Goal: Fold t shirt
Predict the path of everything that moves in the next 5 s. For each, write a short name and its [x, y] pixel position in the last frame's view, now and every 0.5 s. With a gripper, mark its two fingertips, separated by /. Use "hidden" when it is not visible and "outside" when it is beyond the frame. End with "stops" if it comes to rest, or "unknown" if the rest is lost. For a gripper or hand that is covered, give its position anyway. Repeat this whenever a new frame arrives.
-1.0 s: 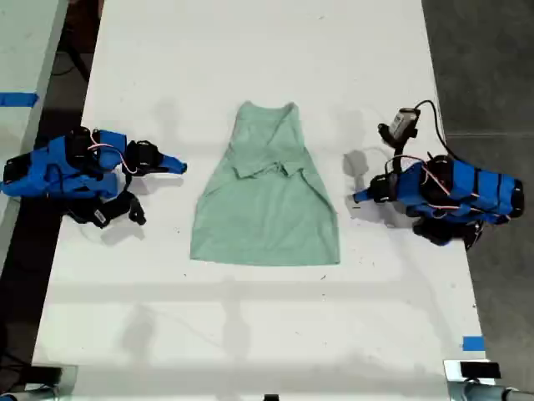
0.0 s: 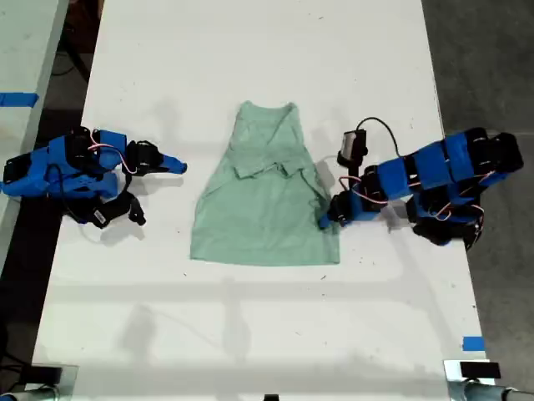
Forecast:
green t-shirt: [266, 196] [280, 200] [264, 200] stops
robot's right gripper: [341, 223]/[327, 223] [342, 210]/[341, 210] [296, 213]/[295, 214] [289, 214]/[272, 218] [339, 203]/[329, 203] [353, 215]/[352, 215] [354, 205]/[353, 205] stops

